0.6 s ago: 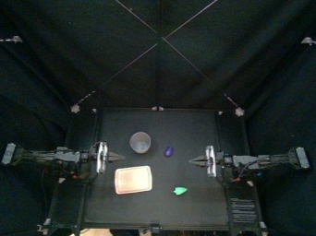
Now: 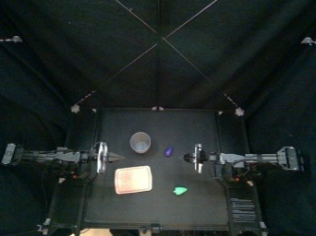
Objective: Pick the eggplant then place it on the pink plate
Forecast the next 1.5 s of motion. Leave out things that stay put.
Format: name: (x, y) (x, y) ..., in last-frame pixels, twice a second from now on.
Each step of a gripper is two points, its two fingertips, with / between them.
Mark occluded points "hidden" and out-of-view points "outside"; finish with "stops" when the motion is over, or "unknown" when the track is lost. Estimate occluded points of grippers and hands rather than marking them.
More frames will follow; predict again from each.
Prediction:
right gripper: (179, 158)/(179, 157) (171, 158)/(174, 145) (170, 157)/(172, 145) (168, 157)/(170, 145)

